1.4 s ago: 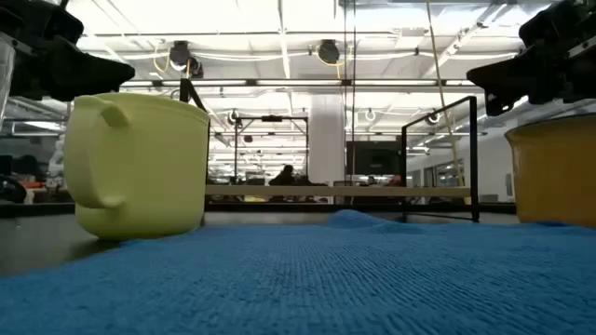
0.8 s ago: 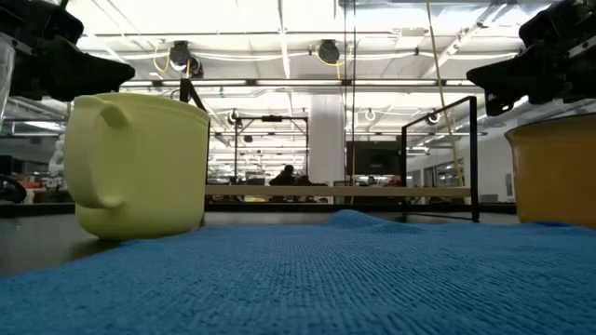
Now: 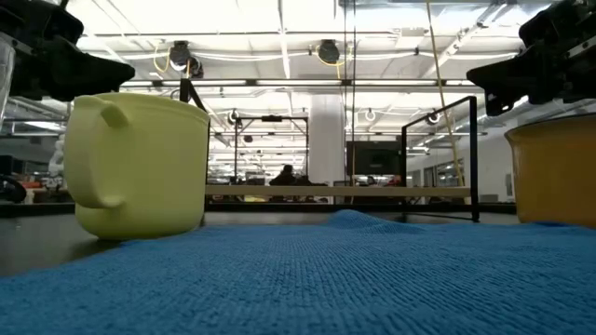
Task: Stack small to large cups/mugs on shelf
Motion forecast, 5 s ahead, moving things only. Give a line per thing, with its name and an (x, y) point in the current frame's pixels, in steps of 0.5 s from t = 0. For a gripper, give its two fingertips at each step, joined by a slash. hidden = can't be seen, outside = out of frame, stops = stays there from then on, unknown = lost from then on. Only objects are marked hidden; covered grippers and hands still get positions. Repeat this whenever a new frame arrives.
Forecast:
right gripper: (468, 73)/(470, 77) (468, 73)/(470, 77) (468, 73)/(470, 77) (468, 73)/(470, 77) (468, 73)/(470, 77) (468, 73)/(470, 77) (468, 73)/(470, 77) (472, 33)/(472, 39) (487, 50)/(484, 47) (505, 85)/(498, 69) (521, 122)/(508, 92)

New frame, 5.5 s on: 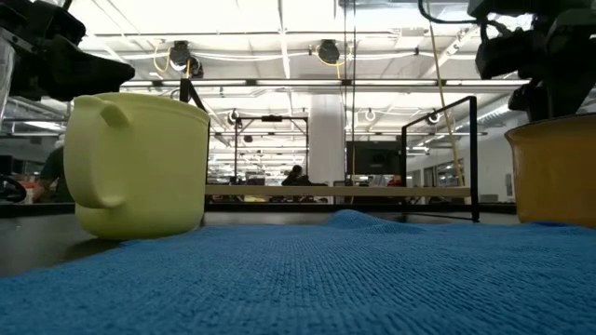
orange mug: (572, 170) (572, 170) (572, 170) (572, 170) (562, 155) (546, 129) (530, 103) (478, 65) (411, 47) (355, 74) (307, 105)
right gripper: (557, 149)/(531, 128) (562, 161)/(536, 143) (564, 168)/(542, 153) (559, 168)/(546, 159) (545, 150)/(536, 144) (526, 121)/(518, 116) (508, 93)/(500, 88) (462, 51)/(455, 47) (406, 27)/(402, 24) (359, 57)/(356, 54) (319, 95)/(316, 90)

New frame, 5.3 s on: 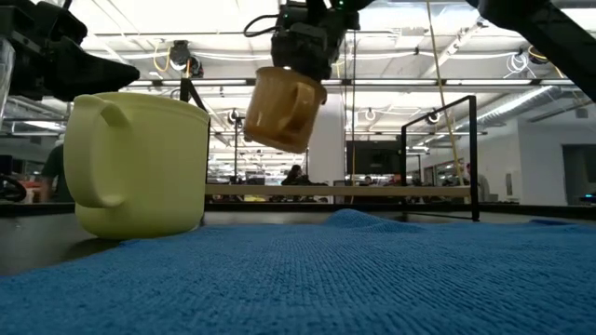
orange mug: (284, 110) (284, 117) (292, 136) (297, 147) (296, 149) stops
left gripper: (139, 72)/(135, 75) (139, 72)/(135, 75) (139, 72)/(135, 75) (139, 72)/(135, 75) (139, 72)/(135, 75) (139, 72)/(135, 75) (139, 72)/(135, 75) (139, 72)/(135, 75) (139, 68)/(135, 72) (139, 64)/(135, 68) (139, 58)/(135, 62)
right gripper: (300, 102)/(298, 98) (302, 112)/(300, 107) (311, 129)/(309, 125) (316, 139)/(314, 134) (313, 135)/(311, 130) (306, 127)/(304, 119) (300, 119)/(297, 108) (318, 50)/(316, 44) outside (420, 34)/(423, 38) (428, 45)/(431, 49)

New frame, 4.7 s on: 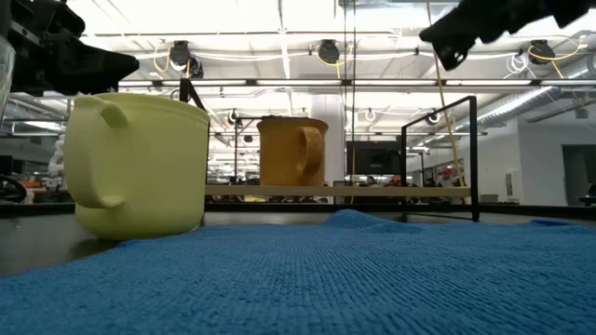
orange mug: (292, 152) (292, 152) (292, 152) (292, 152) (292, 152) (292, 152) (295, 152) (312, 151) stops
wooden shelf with black metal frame: (333, 173) (333, 173) (334, 173) (334, 173) (334, 173) (334, 173) (337, 173) (353, 172) stops
left gripper: (139, 62)/(135, 66) (139, 55)/(135, 59) (138, 26)/(134, 30) (175, 8)/(171, 12) (231, 4)/(227, 5) (275, 26)/(276, 14) (288, 73)/(293, 62) (292, 99)/(299, 89) (295, 101)/(301, 91) (295, 100)/(302, 90) (293, 116)/(299, 106)
right gripper: (420, 34)/(423, 38) (434, 52)/(437, 55) (442, 56)/(445, 60) (443, 55)/(446, 59) (443, 55)/(446, 58) (443, 53)/(446, 56) (451, 60)/(454, 64) (450, 82)/(452, 86) (480, 17)/(484, 22) outside (473, 21)/(476, 25)

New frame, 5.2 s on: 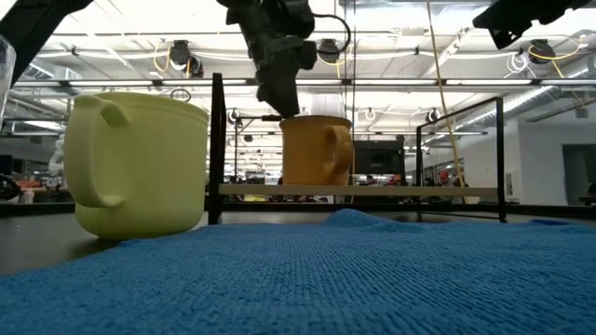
orange mug: (316, 151) (316, 151) (316, 151) (316, 151) (309, 146) (303, 143) (302, 143) (306, 146) stops
left gripper: (292, 124)/(298, 114) (289, 134)/(295, 124) (291, 140)/(295, 129) (289, 139)/(292, 133) (285, 134)/(289, 129) (280, 132)/(283, 127) (280, 130)/(284, 126) (286, 131)/(289, 127) (288, 134)/(292, 128) (288, 135)/(292, 126) (279, 140)/(288, 133)

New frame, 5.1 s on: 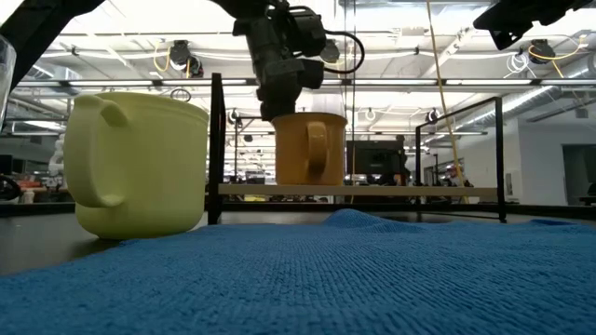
orange mug: (309, 149) (304, 149) (299, 150) (293, 150) (289, 150) (284, 150) (284, 149) (288, 148) stops
left gripper: (277, 140)/(287, 134) (276, 141)/(283, 136) (274, 142)/(280, 138) (272, 143)/(277, 140) (267, 144)/(272, 140) (264, 143)/(268, 140) (263, 143)/(268, 139) (264, 140)/(269, 136) (265, 140)/(274, 134) (264, 110)/(271, 101) (263, 80)/(268, 67)

